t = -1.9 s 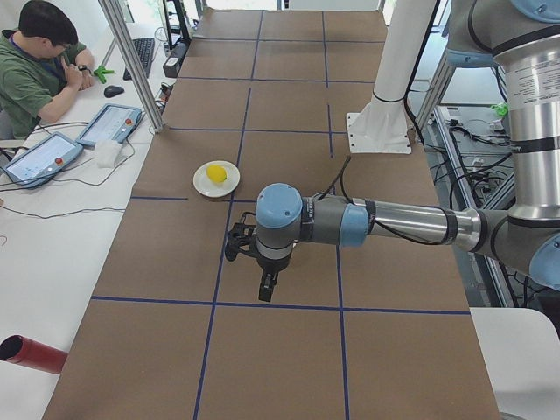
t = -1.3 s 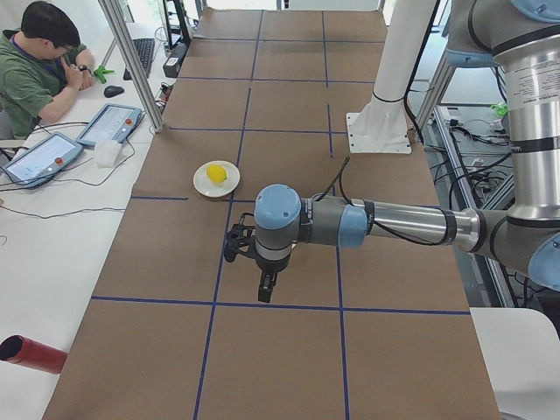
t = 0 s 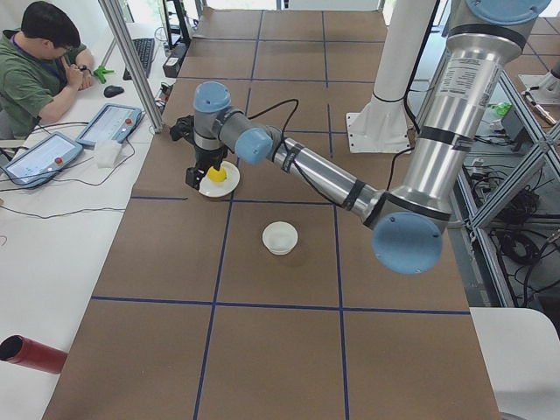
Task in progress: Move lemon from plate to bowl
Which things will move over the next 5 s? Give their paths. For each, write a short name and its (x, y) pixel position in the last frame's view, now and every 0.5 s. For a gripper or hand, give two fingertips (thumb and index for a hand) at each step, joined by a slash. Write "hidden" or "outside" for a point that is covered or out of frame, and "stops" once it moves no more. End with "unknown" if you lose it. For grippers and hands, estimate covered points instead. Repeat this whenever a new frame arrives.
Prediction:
yellow lemon: (216, 173) (216, 173) (216, 173) (216, 173) (218, 173) (218, 173) (217, 173) (218, 177) (219, 181) (223, 186) (246, 204)
human hand on the left: (66, 65)/(61, 58) (66, 64)/(62, 57) (66, 64)/(62, 57) (67, 64)/(62, 57) (67, 64)/(63, 57) (74, 65)/(74, 63) (82, 67)/(89, 73) stops
robot's left gripper: (197, 188)/(216, 171) (198, 167)/(214, 152) (201, 172)/(215, 158) (211, 178)/(224, 164) (213, 181)/(226, 168) (212, 182)/(224, 169) (212, 180)/(221, 170) (206, 181)/(211, 169) (209, 181)/(205, 169) (232, 195)/(228, 181) (253, 222)/(250, 206)

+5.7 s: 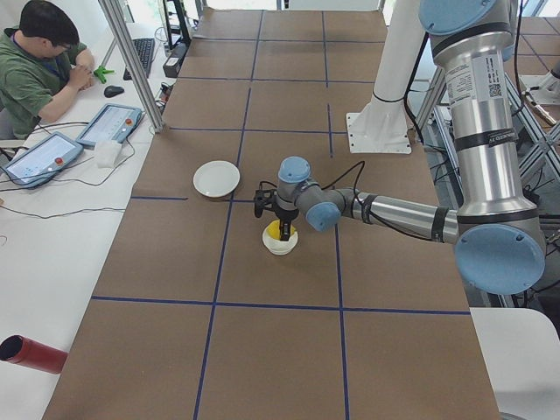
robot's left gripper: (281, 239)/(281, 224) (284, 241)/(285, 225) (282, 244)/(283, 226) (281, 243)/(282, 221) (278, 251)/(282, 228) (273, 287)/(282, 261) (283, 303)/(290, 273) (284, 298)/(291, 267) (282, 298)/(289, 267) stops

